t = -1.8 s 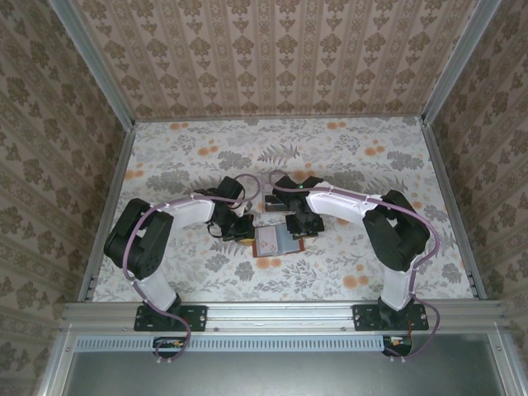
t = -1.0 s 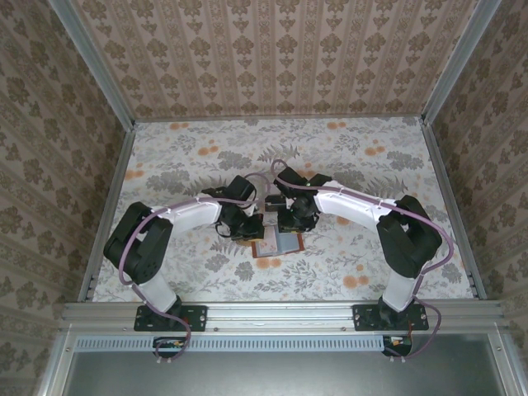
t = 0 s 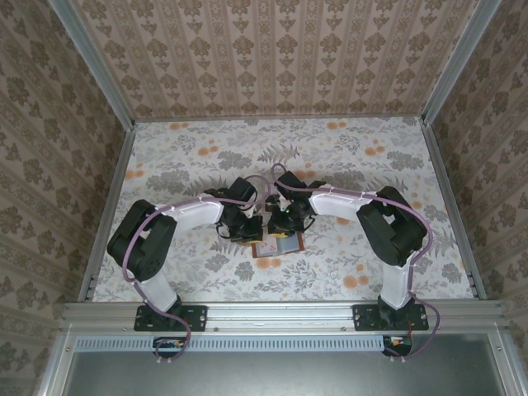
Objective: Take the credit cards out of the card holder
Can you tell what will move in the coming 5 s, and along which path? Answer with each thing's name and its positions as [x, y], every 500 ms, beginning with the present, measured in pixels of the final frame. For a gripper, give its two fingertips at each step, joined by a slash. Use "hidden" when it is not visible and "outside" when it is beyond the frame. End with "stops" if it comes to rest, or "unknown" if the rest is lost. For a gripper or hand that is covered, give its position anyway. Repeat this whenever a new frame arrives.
pink floral credit card: [266, 240] [269, 240] [272, 239] [273, 239] [272, 239] [274, 239] [280, 238] [279, 238] [279, 237] [283, 233] [286, 215]
robot's left gripper: [260, 240]/[260, 240] [260, 241]/[260, 241] [262, 237]/[263, 237] [263, 239]/[263, 239] [262, 240]/[262, 240] [261, 240]/[262, 240] [261, 240]/[262, 240] [261, 240]/[261, 240] [261, 240]/[261, 240] [261, 238]/[261, 238] [257, 220]/[257, 220]
robot's right gripper: [271, 234]/[275, 235] [275, 235]/[280, 236] [276, 234]/[282, 235] [277, 236]/[282, 237] [274, 235]/[278, 237] [276, 234]/[277, 235] [287, 232]/[288, 232] [288, 233]/[290, 233] [280, 234]/[283, 235] [282, 233]/[283, 233] [290, 211]/[291, 211]

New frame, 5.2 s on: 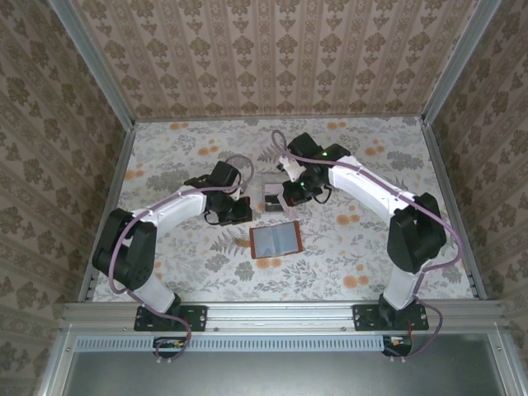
pink floral credit card: [287, 205] [283, 196] [279, 186] [279, 187] [279, 188] [279, 189] [279, 189] [279, 189] hidden hidden hidden
robot's left gripper: [250, 220]/[250, 220] [241, 229]/[241, 229] [237, 231]/[237, 231] [236, 233]/[236, 233] [235, 233]/[236, 233] [235, 234]/[236, 234] [244, 232]/[244, 232] [250, 240]/[250, 240] [243, 244]/[244, 244] stops
robot's right gripper: [288, 203]/[289, 202] [289, 194]/[289, 193] [280, 181]/[280, 180] [277, 182]/[277, 181] [278, 188]/[278, 186] [279, 185]/[279, 182] [278, 182]/[279, 180] [271, 199]/[272, 199] [266, 217]/[267, 217] [262, 229]/[264, 230] [256, 241]/[260, 241]

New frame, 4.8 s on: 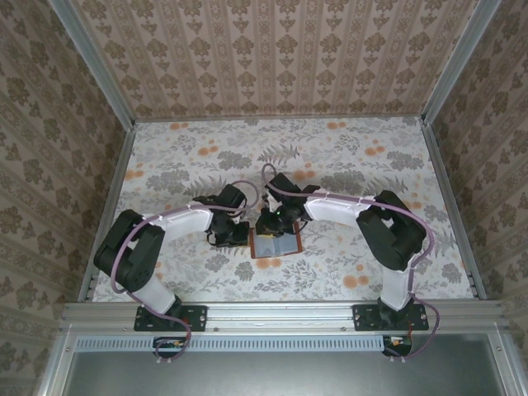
robot's left gripper: [244, 245]/[244, 245] [246, 245]/[246, 245] [246, 245]/[247, 245] [247, 246]/[247, 246] [247, 246]/[248, 246] [247, 246]/[248, 246] [248, 246]/[249, 246] [250, 247]/[250, 247] [250, 243]/[251, 243] [264, 239]/[264, 239] [263, 243]/[263, 243]
robot's right gripper: [258, 235]/[261, 235] [259, 241]/[266, 241] [265, 241]/[278, 240] [274, 243]/[288, 240] [277, 240]/[283, 239] [280, 238]/[281, 238] [292, 240]/[294, 239] [299, 237]/[304, 236] [302, 233]/[308, 232] [281, 236]/[285, 236] [275, 239]/[277, 240]

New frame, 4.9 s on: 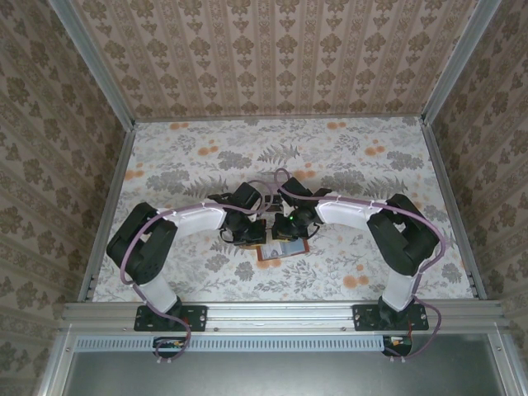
white illustrated credit card: [271, 243] [273, 243] [274, 242] [274, 242] [275, 242] [275, 242] [275, 242] [274, 242] [277, 241] [280, 241] [286, 239]
robot's right gripper: [275, 238]/[278, 239] [274, 240]/[280, 241] [276, 239]/[282, 240] [278, 237]/[284, 238] [277, 238]/[283, 239] [277, 238]/[284, 240] [276, 240]/[283, 242] [274, 238]/[278, 239] [275, 237]/[277, 238] [282, 234]/[283, 234] [287, 233]/[288, 233]

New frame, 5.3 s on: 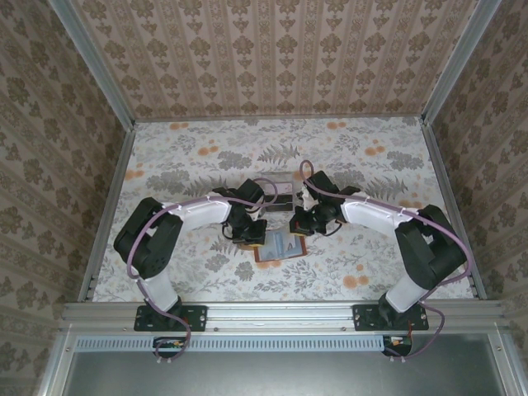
white illustrated credit card: [290, 238] [294, 219] [290, 204] [284, 191] [279, 182] [277, 179] stops
robot's left gripper: [260, 244]/[261, 244] [254, 241]/[255, 241] [249, 226]/[250, 226] [229, 227]/[231, 226] [222, 222]/[225, 221] [222, 224]/[225, 222] [220, 223]/[222, 222] [218, 225]/[221, 224] [218, 226]/[221, 224] [219, 226]/[222, 224] [226, 222]/[228, 221]
robot's right gripper: [291, 231]/[291, 232] [298, 213]/[299, 213] [293, 195]/[293, 195] [286, 182]/[286, 182] [281, 181]/[281, 181] [278, 181]/[278, 180] [274, 172]/[274, 171] [274, 178]/[274, 175] [273, 169]/[273, 165] [274, 172]/[274, 168] [271, 168]/[272, 164]

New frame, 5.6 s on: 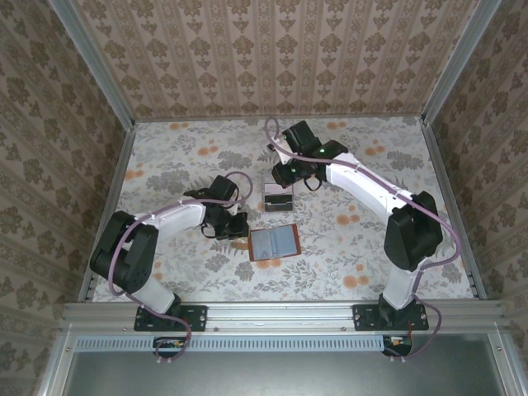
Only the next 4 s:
robot's left gripper: [246, 236]/[247, 236] [246, 244]/[246, 244] [249, 247]/[249, 247] [250, 248]/[250, 248] stops
robot's right gripper: [276, 177]/[278, 176] [272, 206]/[274, 206] [260, 227]/[264, 227] [256, 245]/[262, 246] [256, 248]/[266, 249] [269, 247]/[284, 245] [280, 244]/[288, 243] [292, 244]/[294, 244] [295, 244]/[305, 242]

